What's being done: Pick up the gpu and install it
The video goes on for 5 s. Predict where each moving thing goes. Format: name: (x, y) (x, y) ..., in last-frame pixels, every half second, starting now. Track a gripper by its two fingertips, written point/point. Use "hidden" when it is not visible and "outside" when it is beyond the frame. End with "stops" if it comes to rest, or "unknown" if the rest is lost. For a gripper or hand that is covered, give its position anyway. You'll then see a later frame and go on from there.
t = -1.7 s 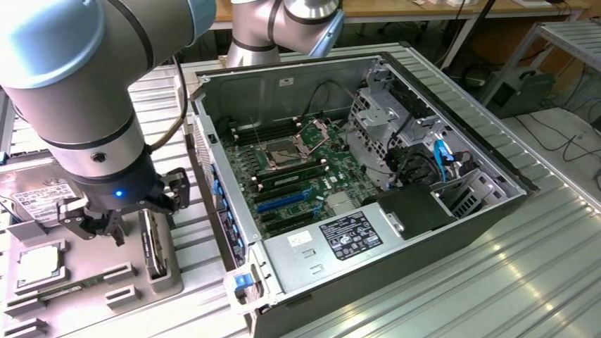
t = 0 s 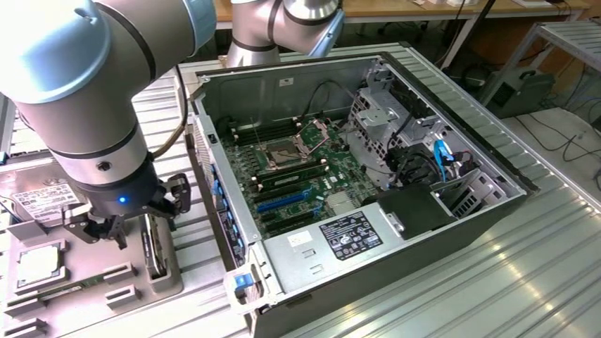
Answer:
gripper: (171, 226)/(126, 242) (171, 228)/(127, 243) (171, 229)/(128, 244) (171, 229)/(128, 244) (170, 231)/(137, 242) (165, 233)/(142, 241) stops

